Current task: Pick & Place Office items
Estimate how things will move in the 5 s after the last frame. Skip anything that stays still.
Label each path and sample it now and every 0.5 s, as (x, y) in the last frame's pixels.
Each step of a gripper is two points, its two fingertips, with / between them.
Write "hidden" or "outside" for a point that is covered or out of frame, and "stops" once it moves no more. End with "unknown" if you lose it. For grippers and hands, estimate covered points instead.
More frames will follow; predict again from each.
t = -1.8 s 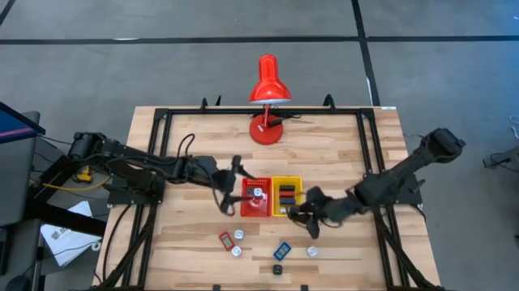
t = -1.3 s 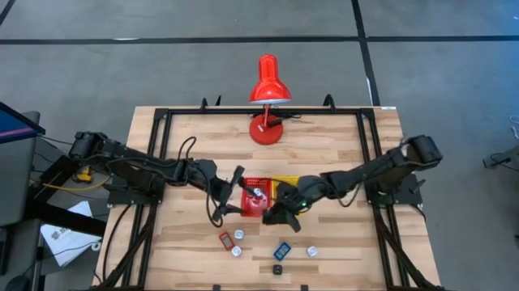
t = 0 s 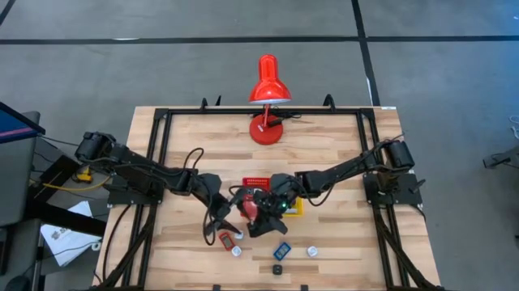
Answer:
black cube-shaped sharpener: (254, 231) (250, 227) (250, 228) (251, 230) (251, 230) (251, 231) (251, 232) (250, 234) (249, 234) (253, 224) (258, 206)
robot's left gripper: (252, 222)/(242, 233) (253, 221)/(244, 233) (255, 217)/(246, 229) (255, 223)/(245, 233) (253, 225)/(245, 233) (252, 226)/(246, 232) (253, 226)/(243, 235) (251, 227)/(245, 233) (250, 228)/(244, 234) (251, 226)/(244, 232) (256, 197)/(253, 204)
robot's right gripper: (252, 234)/(250, 229) (249, 230)/(247, 226) (248, 231)/(246, 226) (249, 232)/(247, 227) (249, 233)/(247, 228) (250, 233)/(248, 228) (250, 230)/(248, 225) (250, 231)/(248, 225) (251, 233)/(248, 226) (269, 228)/(266, 216) (289, 210)/(289, 198)

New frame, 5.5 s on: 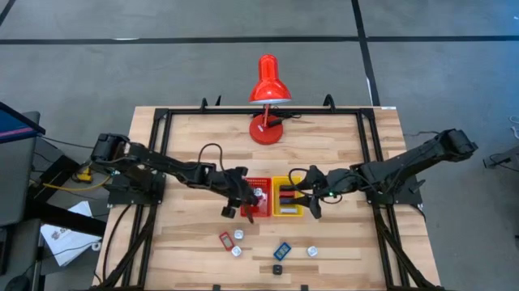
robot's left gripper: (252, 195)/(250, 202) (250, 194)/(248, 202) (250, 193)/(248, 203) (251, 192)/(248, 201) (238, 197)/(234, 211) (232, 217)/(221, 237) (229, 229)/(217, 245) (231, 229)/(220, 243) (229, 231)/(222, 239) stops

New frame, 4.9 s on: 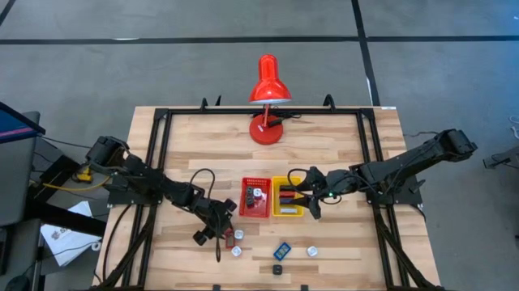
red rectangular eraser: (230, 238) (230, 239) (230, 240) (230, 240) (230, 240) (230, 240) (231, 238) (235, 229) (240, 223) (242, 221) (243, 218)
robot's left gripper: (232, 230)/(224, 239) (234, 227)/(220, 242) (238, 228)/(222, 242) (237, 234)/(220, 245) (234, 236)/(220, 246) (232, 237)/(223, 244) (232, 236)/(225, 242) (241, 219)/(235, 226) (243, 217)/(237, 224) (245, 214)/(239, 221) (244, 212)/(239, 220)
robot's right gripper: (290, 201)/(291, 191) (289, 201)/(291, 191) (288, 200)/(289, 190) (288, 200)/(289, 190) (288, 200)/(289, 190) (288, 200)/(289, 190) (288, 200)/(289, 190) (276, 195)/(279, 189) (250, 211)/(254, 205) (244, 222)/(248, 217) (244, 222)/(245, 220)

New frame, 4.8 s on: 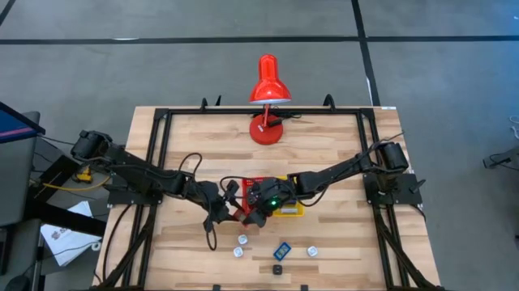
robot's left gripper: (244, 212)/(239, 220) (245, 211)/(239, 221) (241, 203)/(232, 219) (237, 181)/(230, 199) (228, 167)/(223, 185) stops
robot's right gripper: (243, 222)/(246, 218) (244, 222)/(245, 221) (273, 210)/(274, 208) (291, 204)/(292, 201) (288, 198)/(288, 195) (291, 204)/(291, 202) stops

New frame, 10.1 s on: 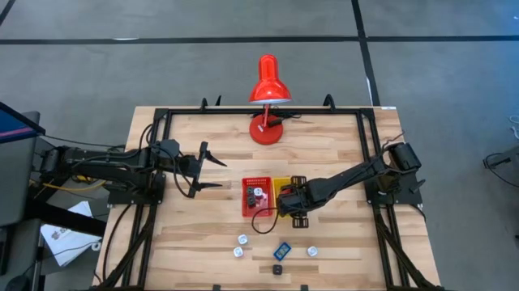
robot's left gripper: (227, 166)/(223, 185) (227, 167)/(223, 185) (228, 167)/(223, 185) (236, 194)/(229, 210) (243, 224)/(231, 239) (248, 227)/(236, 240) (250, 233)/(238, 244) (249, 234)/(237, 244) (248, 237)/(237, 246) stops
robot's right gripper: (293, 207)/(292, 199) (295, 203)/(296, 195) (303, 211)/(305, 203) (309, 207)/(313, 198) (306, 199)/(310, 191) (304, 200)/(309, 192) (304, 200)/(309, 192) (303, 203)/(307, 195) stops

